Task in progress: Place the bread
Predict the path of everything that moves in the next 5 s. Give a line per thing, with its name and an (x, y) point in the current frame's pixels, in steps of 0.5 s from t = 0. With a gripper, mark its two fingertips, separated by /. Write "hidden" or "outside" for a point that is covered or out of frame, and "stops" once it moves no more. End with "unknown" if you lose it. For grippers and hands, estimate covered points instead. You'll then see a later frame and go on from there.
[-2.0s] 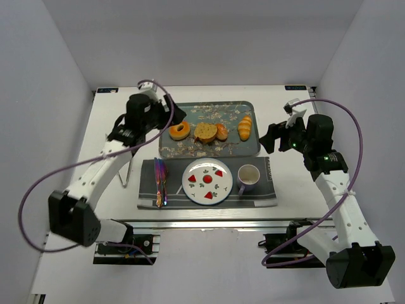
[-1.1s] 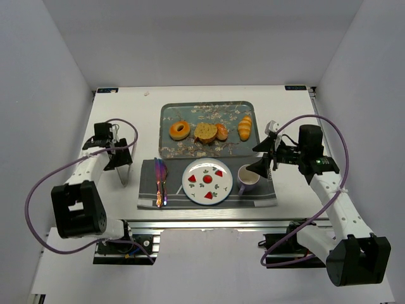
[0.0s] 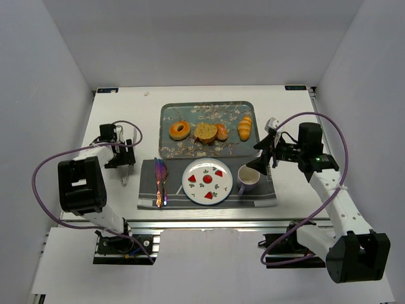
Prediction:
metal tongs: (127, 156) (122, 155) (181, 124) (213, 127) (223, 128) (226, 130) (228, 132) (228, 132) (228, 122) (207, 139) (184, 184)
striped croissant: (245, 128) (245, 128) (245, 128) (245, 128) (245, 128) (245, 128) (247, 127) (247, 127) (250, 115) (231, 132) (208, 174)
robot's left gripper: (116, 166)/(132, 163) (126, 161)/(127, 161) (177, 134)/(181, 133) (213, 133)/(219, 132) (218, 132)/(225, 131) (220, 135)/(227, 133) (222, 139)/(226, 137) (224, 137)/(227, 137) (224, 129)/(227, 128) (201, 150)/(204, 150) (179, 192)/(182, 192)
robot's right gripper: (246, 163)/(254, 147) (247, 164)/(255, 147) (256, 152)/(269, 136) (265, 142)/(282, 129) (265, 142)/(282, 129) (265, 142)/(282, 129) (265, 142)/(282, 129) (266, 142)/(283, 129) (266, 141)/(283, 128) (265, 142)/(282, 129) (262, 144)/(278, 130)

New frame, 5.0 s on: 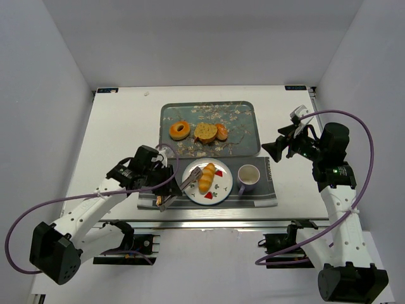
metal tongs: (182, 187) (180, 183) (185, 167) (195, 152) (197, 136) (200, 138) (203, 141) (203, 143) (201, 143) (191, 148) (188, 167)
seeded bread slice: (205, 133) (205, 133) (205, 133) (205, 133) (205, 133) (206, 133) (206, 133) (204, 132) (203, 131) (203, 131) (205, 154)
robot's left gripper: (179, 194)/(182, 194) (174, 191)/(181, 190) (177, 175)/(184, 174) (192, 159)/(198, 158) (191, 143)/(197, 144) (195, 144)/(202, 147) (197, 147)/(203, 151) (196, 150)/(199, 152) (196, 147)/(199, 148) (188, 151)/(192, 153) (180, 173)/(183, 174)

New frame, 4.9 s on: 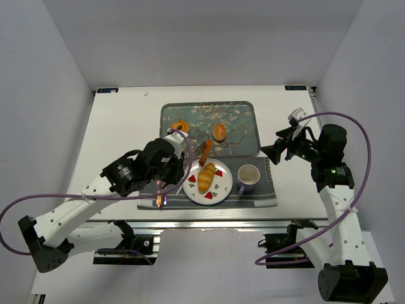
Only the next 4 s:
metal tongs: (187, 166) (190, 178) (189, 183) (186, 181) (180, 178) (157, 166) (123, 153) (124, 157) (127, 157)
seeded bread slice: (205, 153) (205, 163) (206, 168) (206, 167) stops
robot's left gripper: (181, 172)/(183, 173) (183, 189)/(186, 191) (183, 190)/(186, 192) (178, 188)/(185, 192) (176, 186)/(181, 188) (157, 170)/(160, 170) (126, 159)/(128, 158) (119, 167)/(128, 163) (112, 152)/(128, 145)

